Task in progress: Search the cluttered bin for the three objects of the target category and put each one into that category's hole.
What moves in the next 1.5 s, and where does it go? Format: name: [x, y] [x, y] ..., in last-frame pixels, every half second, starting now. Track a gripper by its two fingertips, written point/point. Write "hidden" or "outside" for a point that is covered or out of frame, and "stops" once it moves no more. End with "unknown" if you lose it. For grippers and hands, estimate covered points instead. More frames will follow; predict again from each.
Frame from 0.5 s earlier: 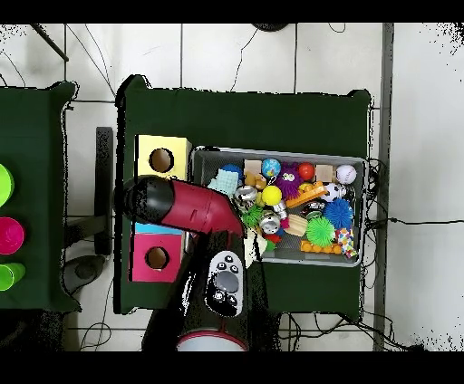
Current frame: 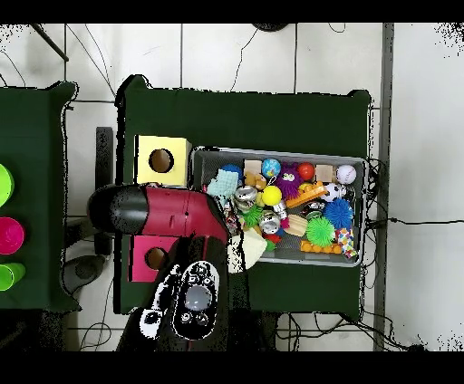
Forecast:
gripper: [167, 203]/[167, 203] [167, 199]/[167, 199] [165, 193]/[165, 193] [160, 195]/[160, 195]

